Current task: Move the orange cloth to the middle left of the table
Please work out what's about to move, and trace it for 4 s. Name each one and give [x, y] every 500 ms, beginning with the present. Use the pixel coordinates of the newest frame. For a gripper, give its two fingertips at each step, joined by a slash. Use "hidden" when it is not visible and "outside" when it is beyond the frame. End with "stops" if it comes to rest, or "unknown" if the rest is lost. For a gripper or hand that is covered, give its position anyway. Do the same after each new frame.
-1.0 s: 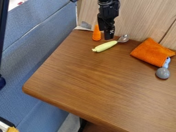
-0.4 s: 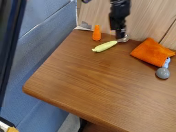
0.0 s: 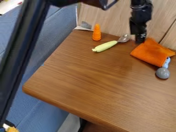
orange cloth: [152, 53] [153, 53] [153, 54] [140, 55] [117, 58] [94, 61] [80, 64] [78, 64] [76, 64]
black robot gripper: [140, 43]/[133, 34] [148, 54]/[142, 45] [148, 59]/[142, 49] [133, 61]/[128, 51] [111, 64]/[106, 53] [88, 68]/[82, 58] [76, 69]/[68, 59] [75, 64]/[68, 53] [75, 61]/[67, 50]

